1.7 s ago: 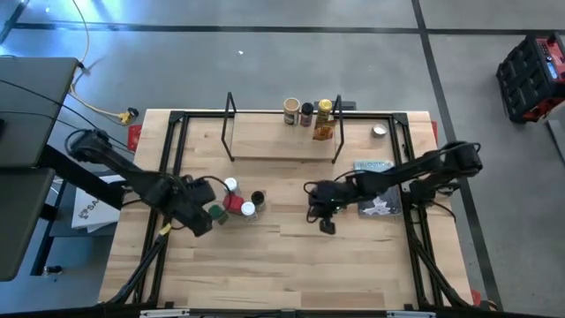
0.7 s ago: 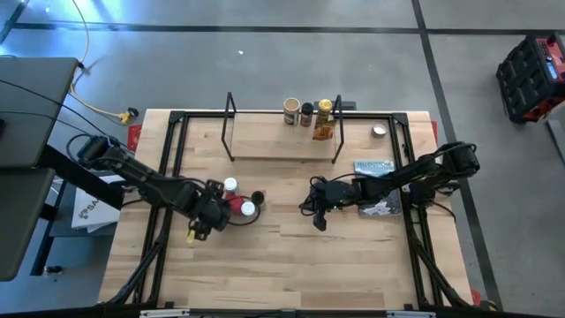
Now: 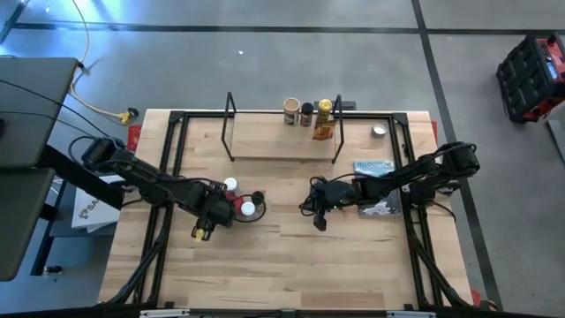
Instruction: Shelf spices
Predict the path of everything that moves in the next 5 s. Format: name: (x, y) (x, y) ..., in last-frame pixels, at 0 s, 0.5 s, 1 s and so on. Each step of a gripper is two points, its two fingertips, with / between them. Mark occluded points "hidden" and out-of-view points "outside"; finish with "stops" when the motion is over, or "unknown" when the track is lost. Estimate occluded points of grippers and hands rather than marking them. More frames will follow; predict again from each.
green-lidded spice jar: hidden hidden (244, 179) (252, 136) (244, 119) stops
robot's left gripper: (220, 206)/(215, 221) (217, 207)/(215, 218) (237, 164)/(238, 177) (249, 123)/(252, 133) (242, 110)/(244, 120) (239, 108)/(242, 118) (235, 104)/(237, 118) (222, 99)/(228, 115) (218, 155)/(222, 172) (226, 174)/(233, 188) (227, 176)/(236, 188)

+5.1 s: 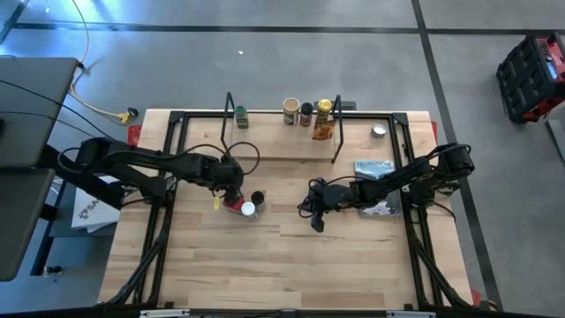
white-lidded spice jar: hidden (244, 175) (254, 144) (261, 118) (258, 118) (256, 119) stops
robot's left gripper: (227, 177)/(237, 189) (241, 171)/(246, 181) (254, 129)/(261, 138) (262, 108)/(269, 115) (255, 107)/(263, 113) (254, 109)/(262, 115) (250, 105)/(260, 112) (252, 97)/(262, 106) (253, 157)/(257, 173) (229, 196)/(228, 211) (233, 194)/(230, 209)

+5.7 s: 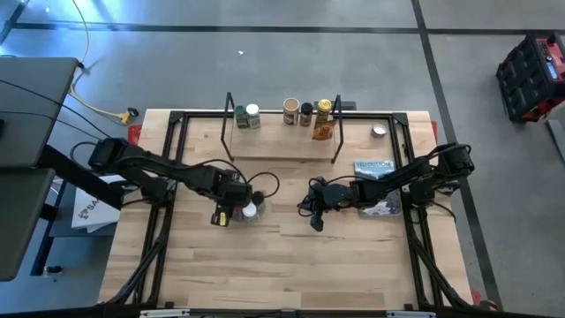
red spice tin: (234, 208) hidden hidden hidden hidden hidden hidden (246, 139) stops
robot's left gripper: (235, 196)/(232, 210) (233, 207)/(230, 222) (232, 208)/(229, 224) (233, 209)/(229, 227) (228, 212)/(225, 224) (215, 172)/(214, 184) (244, 133)/(244, 144) (244, 130)/(244, 142) (238, 128)/(238, 140) stops

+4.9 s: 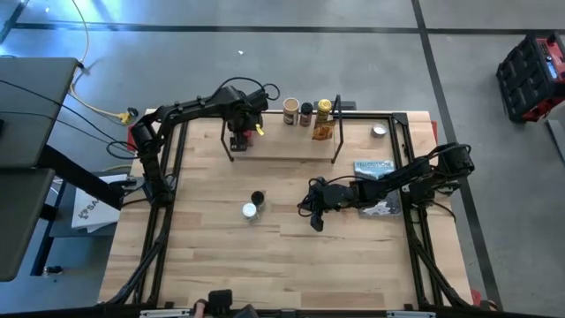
white-lidded spice jar: (251, 213) (251, 213) (251, 213) (251, 213) (251, 213) (253, 217) (256, 222) (265, 186) (277, 138) (279, 126) (275, 121)
robot's left gripper: (239, 127)/(239, 141) (235, 119)/(238, 135) (229, 131)/(236, 150) (239, 192)/(246, 209) (243, 203)/(253, 218) (249, 204)/(260, 217) (255, 212)/(261, 222) (265, 182)/(270, 195) (281, 125)/(286, 136) (280, 120)/(285, 128) (273, 111)/(280, 121)
robot's right gripper: (297, 206)/(297, 206) (293, 206)/(293, 206) (282, 209)/(282, 204) (282, 211)/(282, 204) (284, 215)/(283, 209) stops

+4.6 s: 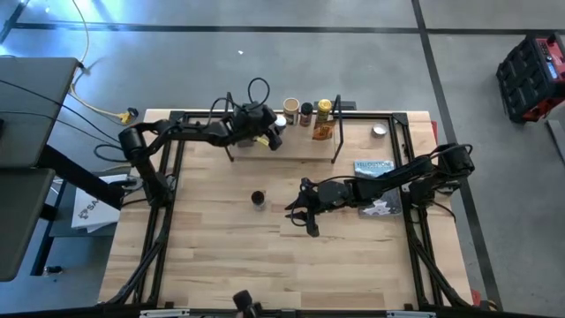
white-lidded spice jar: (279, 125) (274, 120) (275, 122) (275, 123) (275, 125) (275, 125) (275, 125) (274, 124) (272, 121) (269, 118) (266, 115)
robot's left gripper: (279, 118)/(285, 126) (273, 110)/(280, 121) (275, 113)/(282, 124) (274, 113)/(281, 125) (270, 104)/(278, 116) (271, 112)/(273, 114) (275, 117)/(275, 117) (274, 118)/(274, 118) (269, 112)/(269, 112) (264, 106)/(264, 106) (265, 102)/(265, 102)

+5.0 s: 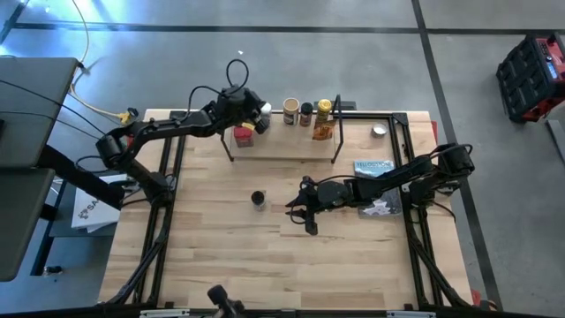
black-lidded spice jar: (259, 201) (259, 201) (259, 201) (259, 201) (259, 199) (269, 188) (273, 167) (269, 144) (267, 131) stops
robot's left gripper: (265, 102)/(265, 102) (261, 157)/(261, 157) (254, 210)/(255, 210) (251, 200)/(260, 209) (256, 187)/(267, 197) (265, 183)/(272, 192) (287, 143)/(293, 152) (273, 123)/(281, 130) (268, 118)/(277, 126) (264, 112)/(273, 121) (225, 125)/(234, 135)
robot's right gripper: (285, 213)/(285, 206) (287, 218)/(286, 211) (287, 217)/(286, 211) (287, 217)/(286, 211) (287, 217)/(286, 211) (288, 218)/(287, 212) (308, 223)/(306, 217) (312, 215)/(311, 208) (312, 215)/(311, 208) (311, 214)/(311, 207) (324, 204)/(324, 198)

